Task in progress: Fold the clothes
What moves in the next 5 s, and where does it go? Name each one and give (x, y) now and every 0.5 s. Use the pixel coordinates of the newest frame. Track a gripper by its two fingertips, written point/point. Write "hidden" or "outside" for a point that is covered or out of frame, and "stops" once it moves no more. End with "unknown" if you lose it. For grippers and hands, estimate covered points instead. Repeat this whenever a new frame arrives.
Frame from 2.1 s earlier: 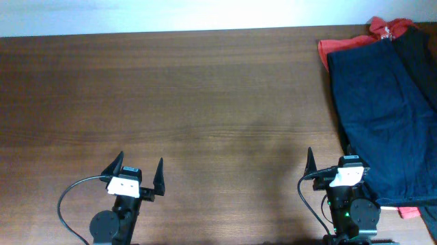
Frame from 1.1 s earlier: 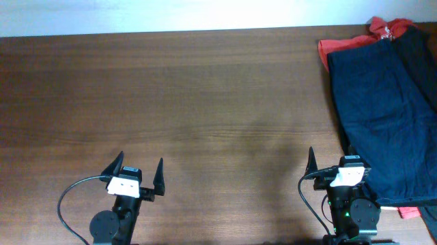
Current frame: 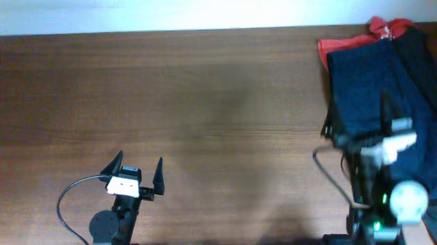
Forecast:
navy blue shorts: (388, 125) (388, 125) (388, 125) (383, 121) (366, 122) (344, 129) (344, 129) (322, 121) (176, 142) (171, 150) (171, 150)
black garment: (404, 114) (404, 114) (404, 114) (402, 113) (387, 113) (365, 114) (365, 114) (362, 114) (358, 114) (360, 114) (369, 115)
red garment: (386, 102) (386, 102) (386, 102) (384, 99) (378, 96) (371, 94) (371, 94) (371, 94) (371, 94) (371, 94) (377, 95)
robot's right gripper: (332, 100)/(381, 92) (319, 58)/(351, 50) (331, 83)/(352, 77) (347, 69)/(348, 69) (322, 54)/(323, 54) (273, 80)/(284, 78) (277, 74)/(278, 74) (272, 52)/(273, 51) (161, 84)/(188, 64) (278, 92)/(295, 90) (348, 101)/(368, 105)

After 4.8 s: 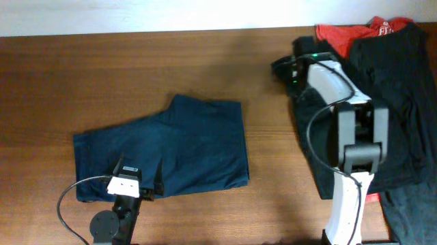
navy blue shorts: (171, 150) (171, 150) (171, 150) (234, 131) (238, 130) (239, 130) (241, 130) (214, 128) (200, 127) stops
black garment: (363, 114) (377, 115) (382, 116) stops
red garment: (371, 94) (384, 96) (389, 97) stops
robot's left gripper: (122, 153)/(159, 159) (122, 153)/(159, 159) (122, 153)/(159, 159) (122, 153)/(159, 159) (129, 147)/(167, 160) (138, 130)/(170, 132) (149, 157)/(176, 146) (114, 122)/(114, 122) (220, 120)/(221, 120) (158, 109)/(170, 107) (171, 119)/(174, 118)
robot's right gripper: (299, 92)/(305, 92) (323, 70)/(353, 79) (228, 136)/(251, 133) (292, 106)/(293, 106) (298, 93)/(319, 96) (273, 91)/(296, 90) (272, 92)/(297, 90) (270, 94)/(301, 91) (279, 85)/(313, 85) (262, 86)/(292, 85) (229, 134)/(229, 134)

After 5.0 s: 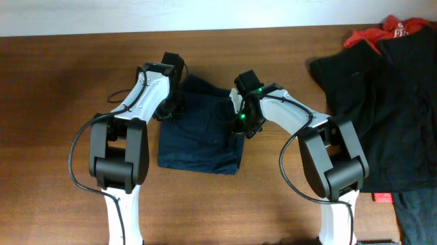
navy blue shorts: (203, 128) (222, 129) (193, 110) (67, 73) (68, 67) stops
robot's left gripper: (171, 119)/(174, 118) (171, 124)/(195, 122) (166, 105)/(166, 105) (68, 98)/(69, 95) (58, 96)/(62, 90) (63, 138)/(84, 109) (102, 156)/(136, 142) (115, 146)/(154, 152) (114, 155)/(151, 157) stops
robot's right gripper: (229, 134)/(229, 134) (286, 110)/(313, 121) (301, 108)/(326, 121) (301, 107)/(326, 120) (301, 107)/(326, 120) (301, 106)/(326, 120) (301, 106)/(326, 120) (301, 106)/(326, 120) (301, 106)/(326, 120) (315, 80)/(346, 92) (314, 130)/(349, 136)

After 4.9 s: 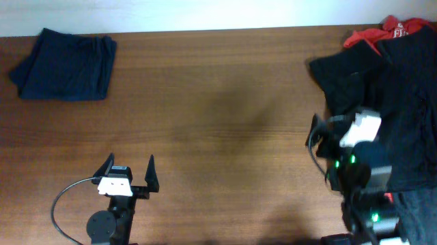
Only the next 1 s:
robot's right gripper: (315, 115)/(352, 121) (314, 145)/(347, 149) (328, 143)/(361, 152)

